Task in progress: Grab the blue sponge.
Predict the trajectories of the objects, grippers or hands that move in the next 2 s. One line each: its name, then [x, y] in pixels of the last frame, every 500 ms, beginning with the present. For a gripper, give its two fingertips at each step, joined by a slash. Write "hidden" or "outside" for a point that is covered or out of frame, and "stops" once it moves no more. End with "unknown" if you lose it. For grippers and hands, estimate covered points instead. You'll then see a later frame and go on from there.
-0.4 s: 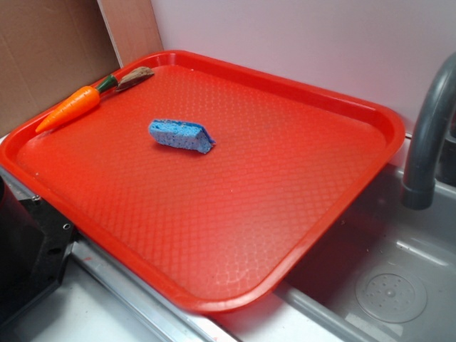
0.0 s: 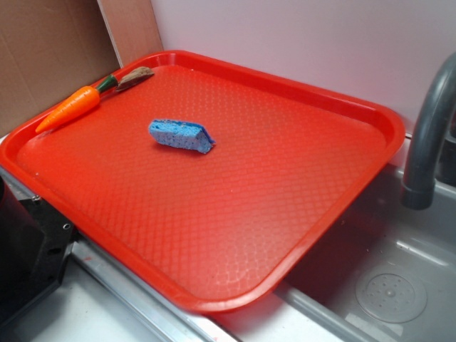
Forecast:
blue sponge: [182, 135] [182, 135] [182, 135] [167, 136] [145, 121]
robot's right gripper: outside [116, 31]/[128, 53] [181, 109]/[173, 145] [177, 144]/[173, 171] [126, 95]/[129, 112]

